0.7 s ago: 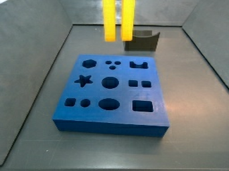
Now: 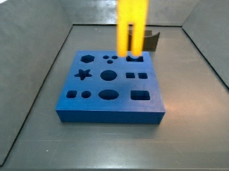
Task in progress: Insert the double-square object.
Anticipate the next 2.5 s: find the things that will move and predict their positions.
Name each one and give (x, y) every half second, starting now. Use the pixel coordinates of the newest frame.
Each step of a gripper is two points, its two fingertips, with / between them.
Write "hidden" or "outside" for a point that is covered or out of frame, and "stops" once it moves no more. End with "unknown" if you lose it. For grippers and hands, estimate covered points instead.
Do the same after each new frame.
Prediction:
yellow double-square peg: (132, 17) (145, 30) (149, 40) (142, 46) (142, 47) (142, 58)
robot gripper: outside (130, 13)/(164, 12) (136, 26)/(167, 26) (128, 33)/(159, 34) (129, 34)/(160, 35) (129, 47)/(157, 48)

